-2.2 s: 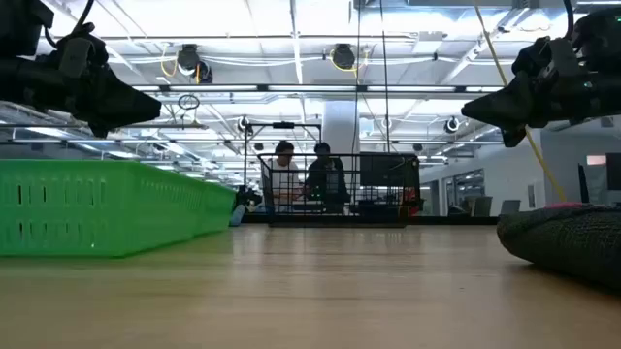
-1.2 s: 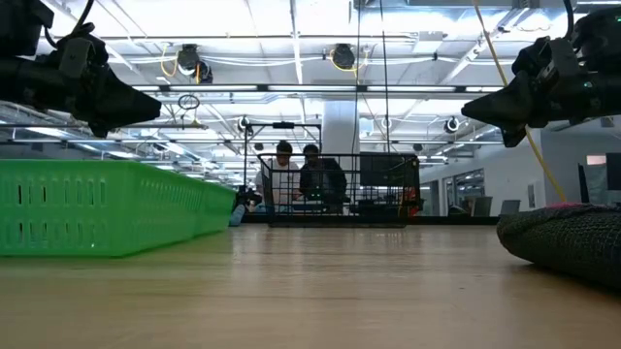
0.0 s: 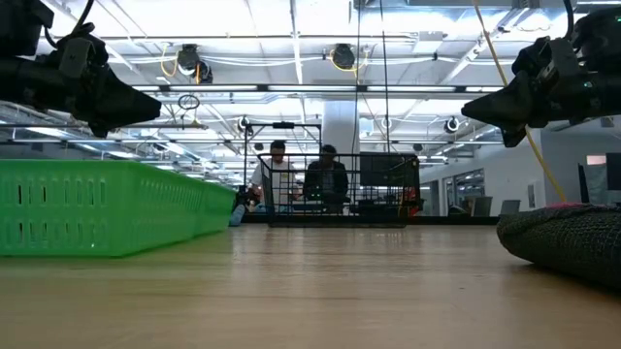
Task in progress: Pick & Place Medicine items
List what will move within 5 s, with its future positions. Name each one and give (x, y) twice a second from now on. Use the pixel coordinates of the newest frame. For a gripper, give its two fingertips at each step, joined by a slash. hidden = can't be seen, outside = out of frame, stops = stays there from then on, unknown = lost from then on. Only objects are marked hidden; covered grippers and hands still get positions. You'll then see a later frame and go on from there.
robot's left gripper: (162, 114)/(161, 106) (162, 114)/(161, 106) (162, 114)/(161, 106) (162, 114)/(161, 106) (162, 114)/(161, 106) (162, 114)/(161, 106) (164, 78)/(163, 65) (163, 82)/(167, 66) (190, 79)/(213, 68) (196, 139)/(217, 140) (135, 171)/(157, 173)

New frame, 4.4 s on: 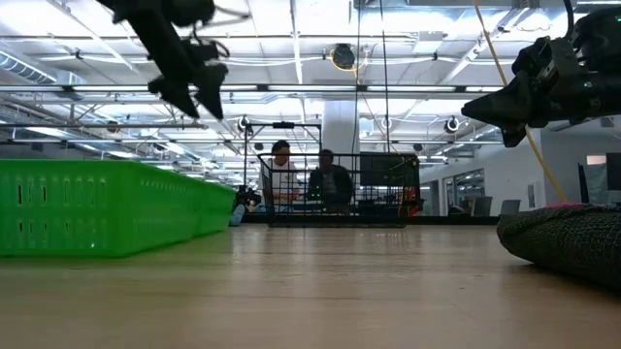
blue patterned cloth: (210, 211) (210, 211) (210, 211) (212, 209) (213, 208) (214, 206) (215, 203) (215, 201) (218, 163) (242, 107) (299, 70)
robot's left gripper: (201, 124)/(223, 124) (143, 162)/(163, 167) (134, 192)/(161, 187) (121, 213)/(152, 207) (134, 226)/(161, 209) (150, 216)/(170, 203) (151, 218)/(159, 214) (160, 203)/(166, 200) (177, 150)/(182, 146) (200, 66)/(204, 62) (262, 49)/(266, 44)

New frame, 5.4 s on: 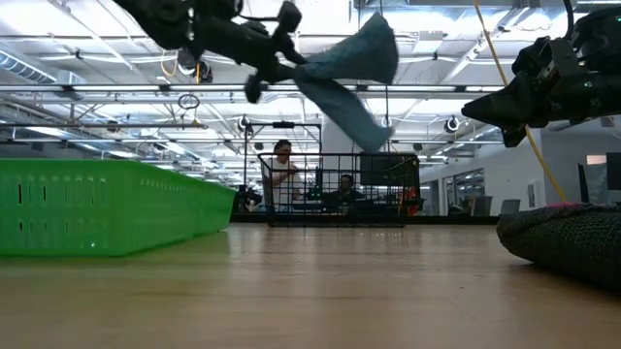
blue patterned cloth: (351, 78) (355, 135) (332, 169) (313, 197) (313, 197) (312, 198) (314, 200) stops
robot's left gripper: (310, 73)/(313, 67) (313, 122)/(317, 116) (292, 150)/(299, 145) (282, 155)/(301, 145) (285, 122)/(297, 117) (293, 161)/(294, 161) (287, 187)/(288, 188) (296, 202)/(297, 202) (288, 123)/(290, 123) (229, 13)/(231, 12) outside

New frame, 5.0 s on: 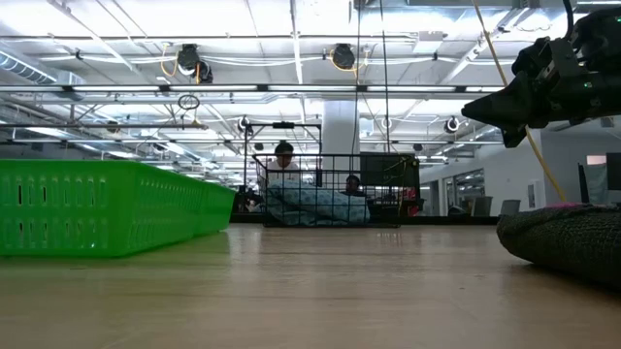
robot's left gripper: outside outside (183, 57)/(182, 54) (152, 10)/(147, 6) (163, 35)/(160, 32) (168, 65)/(166, 62) stops
robot's right gripper: (465, 117)/(465, 117) (465, 117)/(465, 117) (465, 117)/(465, 117) (465, 117)/(465, 117) (465, 117)/(465, 117) (465, 117)/(465, 117) (466, 68)/(466, 68) (473, 35)/(473, 36) outside (537, 99)/(500, 120) (619, 208)/(560, 211)

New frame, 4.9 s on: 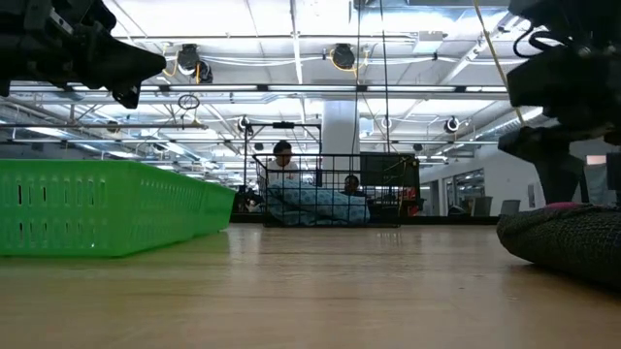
red bandage roll: (570, 224) (543, 219) (406, 121) (341, 68) (332, 106) (331, 111) (330, 110) (330, 110) (323, 99) (300, 53) (307, 40)
robot's left gripper: (168, 65)/(166, 62) (168, 65)/(166, 62) (168, 65)/(166, 62) (171, 52)/(169, 48) (191, 56)/(189, 53) (291, 79)/(290, 66) (317, 106)/(317, 94) (320, 103)/(322, 94) (320, 85)/(320, 81) (288, 42)/(287, 35) (292, 33)/(290, 26)
robot's right gripper: (617, 198)/(559, 203) (565, 218)/(536, 215) (418, 131)/(414, 131) (348, 86)/(349, 90) (343, 117)/(344, 120) (345, 123)/(346, 126) (342, 124)/(343, 127) (342, 123)/(343, 125) (350, 120)/(350, 124) (362, 104)/(365, 109) (330, 56)/(333, 70)

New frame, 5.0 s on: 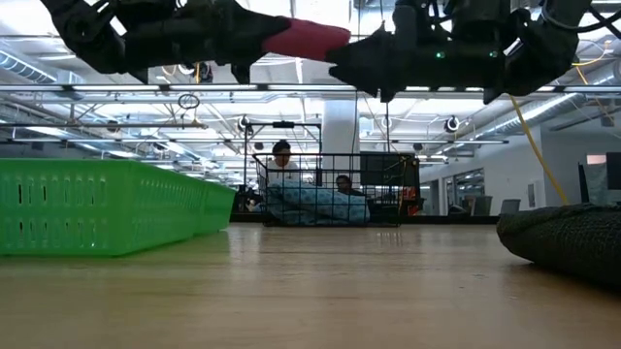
red bandage roll: (307, 40) (307, 51) (306, 72) (302, 88) (301, 91) (259, 112) (206, 139) (164, 160) hidden hidden hidden
robot's left gripper: (292, 33)/(290, 26) (292, 35)/(290, 28) (276, 77)/(274, 56) (296, 89)/(296, 78) (301, 104)/(301, 97) (264, 105)/(268, 102) (171, 166)/(179, 162) (164, 171)/(183, 162) (161, 170)/(192, 155) (175, 136)/(200, 116) (191, 23)/(195, 3)
robot's right gripper: (330, 56)/(333, 70) (332, 49)/(332, 58) (331, 73)/(331, 74) (327, 92)/(327, 93) (327, 93)/(328, 95) (335, 91)/(335, 98) (337, 80)/(337, 87) (337, 81)/(337, 87) (337, 81)/(337, 87) (340, 83)/(340, 89) (412, 11)/(406, 23)

